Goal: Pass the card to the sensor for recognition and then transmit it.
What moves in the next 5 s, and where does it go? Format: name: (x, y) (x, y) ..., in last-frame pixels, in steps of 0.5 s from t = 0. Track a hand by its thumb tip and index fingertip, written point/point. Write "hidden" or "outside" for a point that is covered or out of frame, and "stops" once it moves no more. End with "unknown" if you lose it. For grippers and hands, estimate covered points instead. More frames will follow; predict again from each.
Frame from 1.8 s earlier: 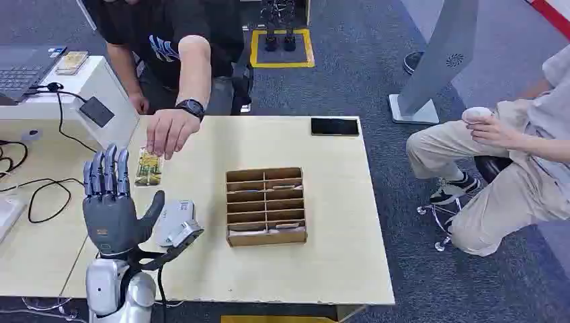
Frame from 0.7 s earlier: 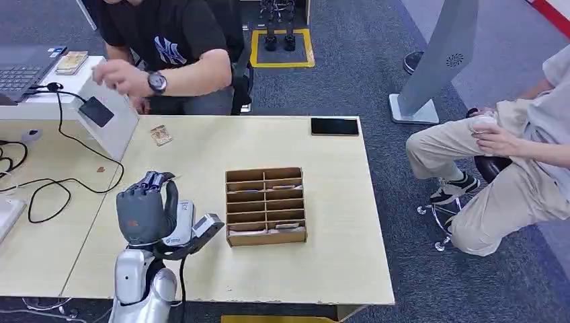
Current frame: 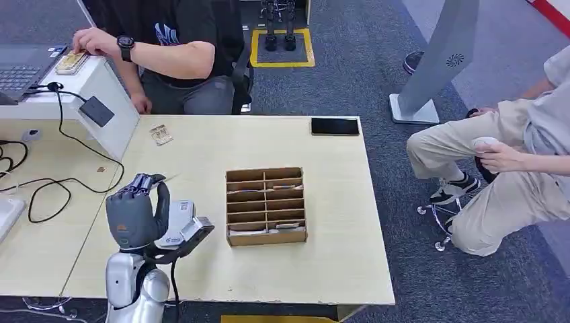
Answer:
yellow picture card: (161, 181) (164, 188) (167, 198) (164, 208) (166, 215) hidden (182, 202) (190, 209) (192, 211) (193, 211) (189, 197)
yellow picture card: (71, 60) (61, 34) (188, 104) (238, 206) (248, 232) stops
grey card reader: (176, 222) (176, 222) (176, 222) (176, 222) (176, 222) (176, 222) (178, 222) (194, 215) stops
white handheld controller: (486, 146) (482, 161) (481, 169) (474, 169) (459, 161) (449, 150) (449, 162) (451, 170) (461, 153) (472, 131) (479, 110)
grey robot hand: (162, 184)/(161, 177) (165, 191)/(164, 185) (167, 200)/(167, 194) (163, 210)/(161, 205) (166, 220)/(163, 213) (170, 208)/(167, 201) (182, 204)/(178, 196) (195, 210)/(191, 201) (198, 212)/(194, 204) (198, 213)/(195, 205) (192, 200)/(188, 193)
human hand with wristwatch on the right: (85, 49)/(75, 49) (78, 28)/(66, 18) (198, 87)/(189, 89) (241, 195)/(235, 202) (249, 229)/(245, 240) (185, 182)/(180, 196) (175, 177)/(169, 188) (184, 178)/(189, 193) (188, 174)/(196, 190) (191, 170)/(199, 185) (191, 159)/(197, 173)
seated operator's near hand: (485, 144)/(475, 150) (482, 156)/(472, 165) (484, 166)/(473, 174) (475, 167)/(465, 174) (461, 158)/(450, 164) (451, 148)/(440, 153) (452, 158)/(440, 163) (452, 166)/(441, 172) (463, 148)/(449, 156) (477, 123)/(458, 133) (487, 101)/(464, 111)

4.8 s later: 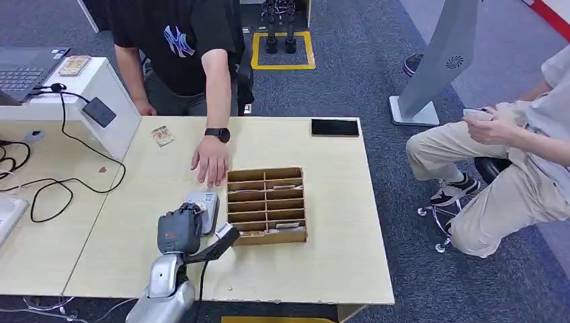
yellow picture card: (193, 211) (184, 176) (174, 141) (165, 106) (172, 105) hidden hidden hidden (144, 78) (147, 116) (148, 134)
beige picture card: (161, 135) hidden hidden hidden hidden hidden (161, 128) hidden (143, 79) (145, 118) (145, 136)
white handheld controller: (479, 118) (480, 98) (480, 77) (481, 57) (501, 62) hidden hidden hidden hidden (531, 104) (529, 105)
grey robot hand: (198, 214)/(195, 206) (184, 180)/(178, 173) (171, 146)/(162, 139) (158, 112)/(145, 106) (169, 111)/(147, 101) (181, 120)/(132, 104) (184, 162)/(141, 132) (229, 215)/(187, 159) (254, 239)/(224, 173) (268, 255)/(260, 195) (273, 260)/(277, 205)
human hand with wristwatch on the right: (192, 168)/(200, 182) (189, 146)/(193, 160) (186, 124)/(185, 139) (183, 102)/(177, 117) (177, 103)/(176, 119) (155, 116)/(161, 128) (153, 109)/(153, 119) (150, 78)/(144, 89) (147, 69)/(138, 84) (153, 109)/(152, 122) (184, 156)/(197, 163)
seated operator's near hand: (485, 109)/(464, 119) (488, 89)/(463, 100) (491, 69)/(462, 81) (494, 49)/(460, 62) (522, 58)/(500, 78) (550, 80)/(538, 94) (564, 84)/(553, 100) (563, 82)/(553, 98) (555, 85)/(543, 99) (539, 91)/(527, 99) (530, 96)/(518, 101)

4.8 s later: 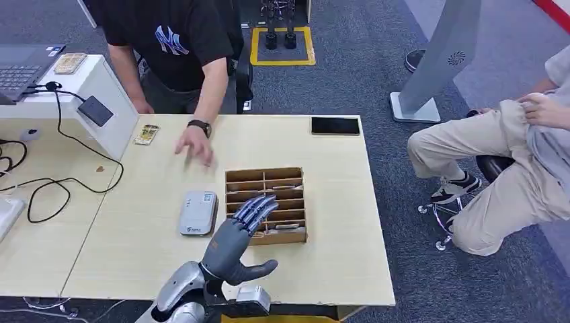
brown divided card organizer: (265, 206) (266, 207) (267, 209) (268, 210) (269, 211) (269, 211) (269, 211) (269, 211) (265, 217) (263, 219) (261, 221)
white handheld controller: (531, 104) (526, 106) (521, 109) (514, 111) (508, 116) (502, 121) (496, 127) (491, 131) (492, 130) (495, 125) (503, 115)
grey robot hand: (275, 262)/(277, 204) (270, 258)/(277, 205) (266, 253)/(278, 206) (261, 250)/(275, 207) (255, 250)/(269, 207) (252, 249)/(265, 207) (251, 248)/(261, 208) (250, 245)/(256, 221) (251, 242)/(256, 230) stops
human hand with wristwatch on the right: (176, 152)/(188, 161) (196, 163)/(211, 166) (215, 175)/(234, 172) (228, 182)/(251, 174) (229, 182)/(254, 174) (229, 182)/(253, 174) (229, 182)/(251, 174) (229, 182)/(248, 175) (227, 184)/(251, 181) stops
seated operator's near hand: (532, 95)/(520, 100) (527, 98)/(515, 103) (521, 101)/(509, 105) (515, 106)/(502, 110) (508, 111)/(495, 115) (503, 116)/(489, 121) (497, 122)/(484, 128) (493, 127)/(479, 132) (494, 126)/(481, 131) (496, 120)/(483, 125) (504, 113)/(491, 118)

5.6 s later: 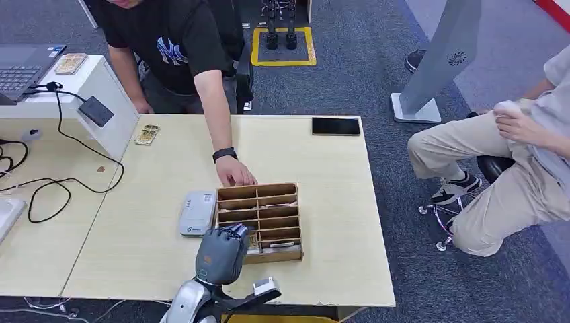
yellow picture card: (240, 240) (240, 239) (236, 236) (197, 188) (175, 137) (150, 112) (200, 110) (167, 130) hidden (140, 133) (139, 133)
white handheld controller: (509, 112) (524, 99) (553, 65) (526, 54) (509, 62) (507, 66) (561, 93) hidden hidden hidden hidden
grey robot hand: (245, 241)/(248, 229) (242, 235)/(240, 225) (236, 230)/(234, 220) (178, 186)/(182, 174) (155, 137)/(158, 125) (136, 120)/(133, 110) (163, 123)/(126, 116) (131, 179)/(86, 161) (121, 217)/(77, 184) (144, 220)/(93, 201) (156, 226)/(106, 208)
human hand with wristwatch on the right: (226, 186)/(251, 186) (225, 186)/(238, 185) (232, 170)/(224, 176) (234, 136)/(214, 171) (187, 111)/(194, 147) (162, 110)/(160, 119) (211, 108)/(205, 115) (154, 129)/(149, 138) (139, 125)/(134, 136) (136, 123)/(132, 136) (151, 138)/(150, 153)
seated operator's near hand: (509, 110)/(495, 114) (525, 97)/(510, 100) (563, 64)/(538, 65) (538, 46)/(511, 54) (515, 53)/(493, 65) (516, 56)/(487, 73) (558, 94)/(545, 103) outside outside outside outside

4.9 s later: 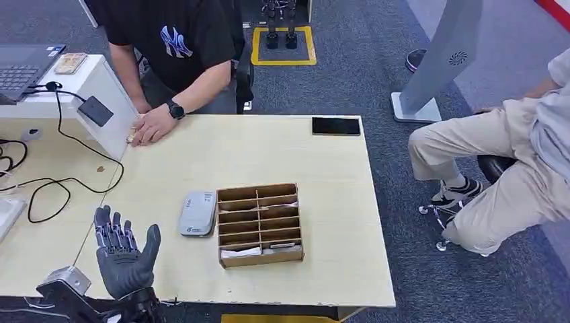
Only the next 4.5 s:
tan picture card: (71, 63) (71, 63) (72, 61) (73, 59) (99, 83) (161, 146) (223, 210) (235, 226) stops
brown divided card organizer: (259, 225) (259, 225) (257, 218) (256, 210) (254, 205) (253, 203) stops
grey robot hand: (155, 226)/(104, 207) (159, 228)/(111, 210) (162, 229)/(114, 212) (164, 231)/(117, 214) (166, 233)/(119, 216) (167, 234)/(119, 219) (167, 236)/(119, 222) (167, 239)/(120, 228) (167, 243)/(121, 233) (167, 246)/(121, 236)
human hand with wristwatch on the right: (135, 127)/(132, 143) (214, 186)/(224, 193) (232, 179)/(246, 184) (251, 172)/(268, 175) (266, 167)/(282, 171) (275, 166)/(287, 174) (285, 164)/(291, 177) stops
human hand on the left: (151, 108)/(145, 113) (151, 109)/(147, 114) (125, 85)/(117, 91) (98, 61)/(87, 68) (105, 74)/(95, 80) (162, 142)/(161, 146) (218, 209)/(227, 212) (231, 227)/(241, 232) (216, 204)/(223, 212) (192, 164)/(195, 175)
seated operator's far hand: (482, 109)/(476, 113) (483, 104)/(479, 112) (483, 100)/(479, 108) (483, 96)/(479, 105) (483, 94)/(480, 104) (485, 95)/(481, 104) (486, 95)/(482, 105) (479, 99)/(479, 108) (473, 101)/(476, 110) (473, 101)/(476, 110)

